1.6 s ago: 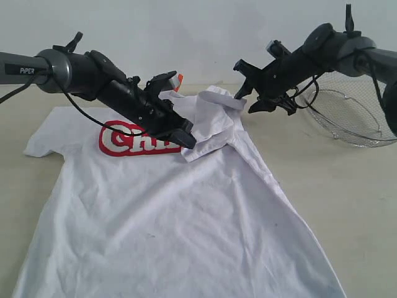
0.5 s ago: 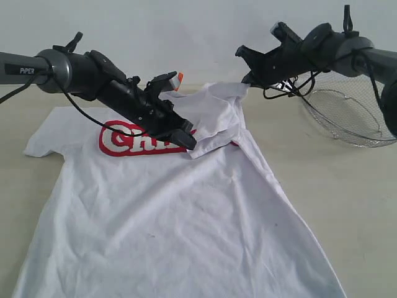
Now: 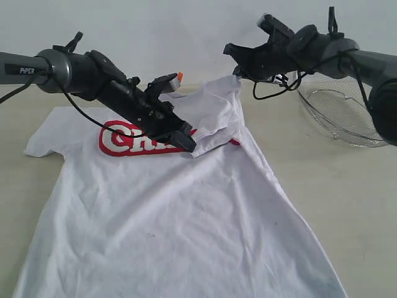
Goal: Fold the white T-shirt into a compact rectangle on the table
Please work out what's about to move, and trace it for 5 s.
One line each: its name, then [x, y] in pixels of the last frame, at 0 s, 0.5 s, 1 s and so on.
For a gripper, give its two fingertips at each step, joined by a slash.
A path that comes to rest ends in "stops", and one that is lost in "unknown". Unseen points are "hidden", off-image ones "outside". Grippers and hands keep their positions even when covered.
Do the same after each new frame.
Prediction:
robot's right gripper: [236, 72]/[236, 73] [226, 64]/[243, 73] [242, 68]/[242, 68] [237, 99]/[237, 99] [237, 85]/[237, 85] [231, 90]/[231, 90] [233, 82]/[233, 82] [241, 90]/[241, 90] [227, 115]/[228, 115] [190, 107]/[191, 107] [225, 90]/[226, 90]

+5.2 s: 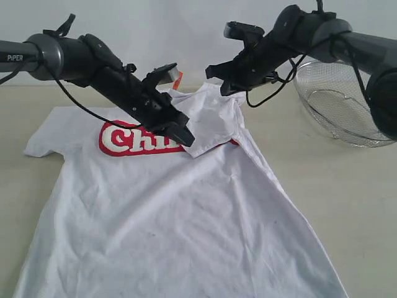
robot's left gripper: [192, 144]/[194, 144] [158, 109]/[159, 109] [151, 104]/[152, 104] [151, 104]/[152, 104] [151, 105]/[152, 105] [151, 105]/[152, 105] [150, 98]/[152, 98] [150, 94]/[151, 94] [149, 95]/[150, 95] [146, 94]/[147, 94] [86, 94]/[87, 93]
robot's right gripper: [222, 93]/[222, 93] [231, 115]/[231, 115] [230, 103]/[230, 103] [240, 114]/[240, 114] [259, 115]/[259, 115] [240, 95]/[240, 95] [231, 116]/[231, 116] [234, 135]/[234, 134] [243, 134]/[243, 134] [260, 125]/[260, 125] [252, 67]/[252, 67]

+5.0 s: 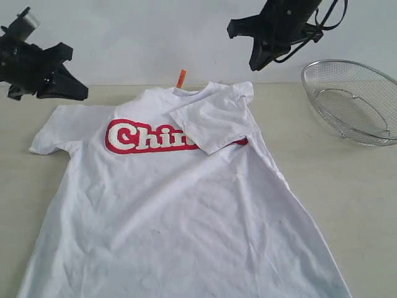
robot's left gripper: [86, 94]/[87, 93] [32, 133]/[49, 117] [34, 147]/[52, 133] [38, 143]/[45, 138] [46, 127]/[48, 126] [33, 129]/[47, 120] [36, 129]/[59, 121] [41, 140]/[66, 134] [57, 139]/[59, 138] [63, 108]/[64, 108] [111, 109]/[113, 109]
robot's right gripper: [252, 67]/[252, 67] [266, 137]/[266, 137] [276, 130]/[277, 130] [276, 128]/[276, 128] [277, 126]/[277, 126] stops

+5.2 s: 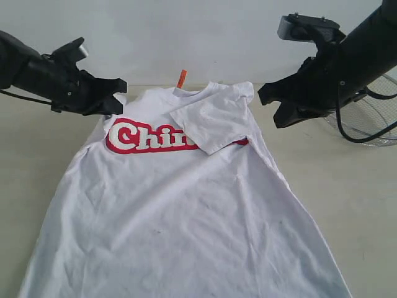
robot's left gripper: [119, 111]/[121, 111] [113, 124]/[138, 115] [99, 88]/[118, 80] [88, 112]/[91, 112] [117, 91]/[120, 91] [118, 99]/[120, 98] [104, 102]/[107, 102] [104, 112]/[107, 111] [102, 117]/[104, 116] [85, 115]/[86, 114] [92, 112]/[94, 111]

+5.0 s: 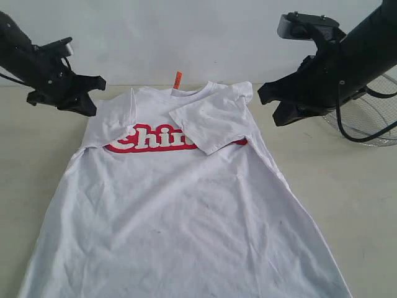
robot's left gripper: [92, 112]/[94, 111] [87, 129]/[89, 129] [81, 141]/[83, 140] [73, 129]/[75, 129] [45, 134]/[47, 134] [42, 226]/[46, 225] [3, 288]/[44, 275] outside outside outside outside
robot's right gripper: [275, 122]/[276, 121] [274, 124]/[274, 124] [274, 124]/[274, 124] [283, 128]/[283, 128] [322, 158]/[322, 158] [308, 213]/[333, 217] [328, 288]/[369, 296] outside outside outside outside

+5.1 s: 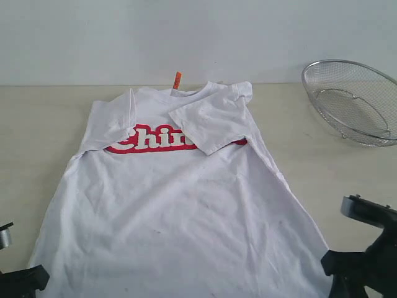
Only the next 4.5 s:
robot's left gripper: outside outside outside [52, 273]/[55, 272] [55, 247]/[58, 245] stops
robot's right gripper: outside outside outside [309, 278]/[309, 278] [301, 254]/[302, 254] [310, 257]/[314, 259] [320, 274]/[360, 283] [320, 297]/outside outside outside

